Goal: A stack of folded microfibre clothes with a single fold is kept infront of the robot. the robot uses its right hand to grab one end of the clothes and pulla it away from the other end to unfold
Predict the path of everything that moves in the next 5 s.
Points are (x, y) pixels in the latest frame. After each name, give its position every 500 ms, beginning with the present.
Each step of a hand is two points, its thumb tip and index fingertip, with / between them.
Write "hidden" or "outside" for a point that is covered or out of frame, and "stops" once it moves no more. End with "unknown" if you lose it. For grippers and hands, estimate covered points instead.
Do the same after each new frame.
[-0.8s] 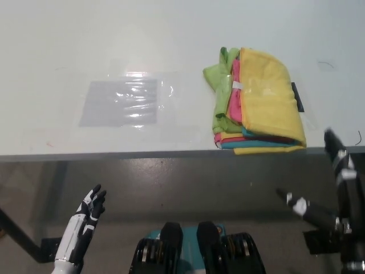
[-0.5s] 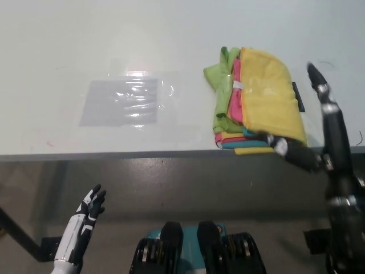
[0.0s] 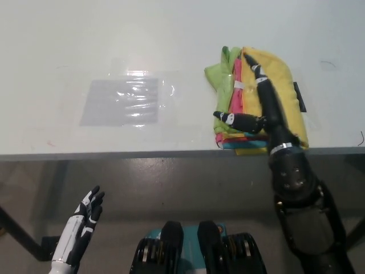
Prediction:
stack of colourful microfibre cloths: (259, 102) (260, 101) (261, 100) (261, 101) (262, 104) (265, 103) (290, 106) (303, 110) (308, 112) stops
left hand: (100, 207)/(98, 186) (100, 210)/(96, 188) (100, 211)/(95, 191) (103, 213)/(95, 192) (102, 208)/(96, 187) (99, 212)/(95, 191) (98, 216)/(93, 195) (99, 225)/(90, 202) (101, 231)/(88, 206) (99, 234)/(89, 210) (97, 232)/(92, 211)
right hand: (214, 114)/(245, 54) (214, 126)/(239, 73) (224, 118)/(253, 67) (237, 112)/(256, 77) (253, 110)/(262, 86) (271, 107)/(277, 81) (333, 110)/(341, 98) (352, 90)/(362, 89) (354, 73)/(364, 77) outside (271, 237)/(322, 179)

